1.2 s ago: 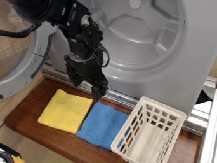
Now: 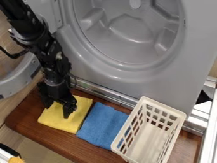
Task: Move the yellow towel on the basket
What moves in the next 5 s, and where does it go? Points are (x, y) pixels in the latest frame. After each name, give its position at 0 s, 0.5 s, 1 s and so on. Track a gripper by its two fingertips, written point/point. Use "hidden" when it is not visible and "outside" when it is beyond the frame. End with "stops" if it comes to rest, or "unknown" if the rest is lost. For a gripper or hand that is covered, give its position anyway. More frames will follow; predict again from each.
yellow towel: (66, 111) (65, 110) (64, 109) (63, 107) (72, 101) (99, 100) (133, 115) (149, 130) (148, 133) (146, 135) (146, 135)
black robot gripper: (47, 108)/(66, 118) (49, 108)/(64, 116) (50, 108)/(61, 114) (52, 108)/(59, 112) (60, 102)/(67, 106) (86, 100)/(93, 105) (119, 115)/(125, 120) (136, 130)/(143, 137) (134, 129)/(147, 141) (132, 128)/(151, 145) (123, 115)/(144, 134)

